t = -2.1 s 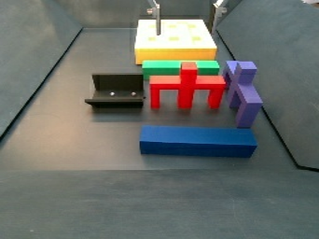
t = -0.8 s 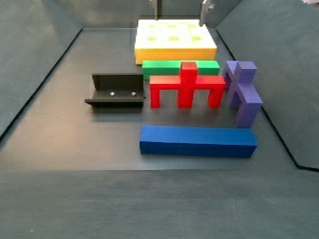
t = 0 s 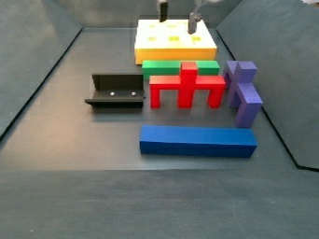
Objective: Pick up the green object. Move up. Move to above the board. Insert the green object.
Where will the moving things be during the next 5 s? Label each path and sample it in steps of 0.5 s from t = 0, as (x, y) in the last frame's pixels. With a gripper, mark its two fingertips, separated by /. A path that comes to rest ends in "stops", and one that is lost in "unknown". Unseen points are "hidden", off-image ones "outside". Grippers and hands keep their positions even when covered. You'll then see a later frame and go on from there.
gripper: (163, 20)/(189, 32) (169, 26)/(184, 40) (178, 35)/(185, 48) (188, 44)/(193, 58) (186, 53)/(191, 68) (186, 57)/(189, 73) (189, 60)/(192, 76) (191, 62)/(194, 78) (191, 66)/(193, 73) (191, 64)/(192, 71) (193, 63)/(195, 69)

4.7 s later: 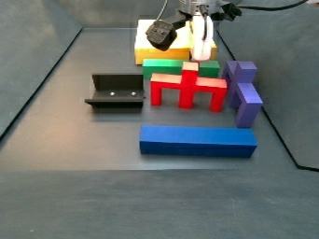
green bar: (181, 69) (184, 68) (187, 45) (191, 9) hidden hidden hidden hidden hidden hidden hidden
gripper: (192, 64)/(193, 71) (194, 62)/(196, 68) (197, 46)/(198, 53) (204, 1)/(206, 5) outside outside outside outside outside outside outside

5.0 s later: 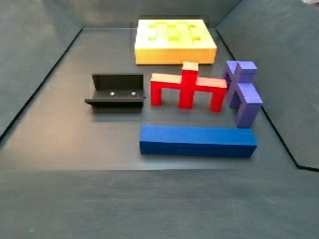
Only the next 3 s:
green bar: hidden hidden (186, 11) (187, 23) (187, 27) stops
gripper: outside outside (177, 2)/(188, 3) (178, 13)/(189, 14) (177, 20)/(188, 20) (174, 20)/(185, 20) (177, 20)/(188, 20)

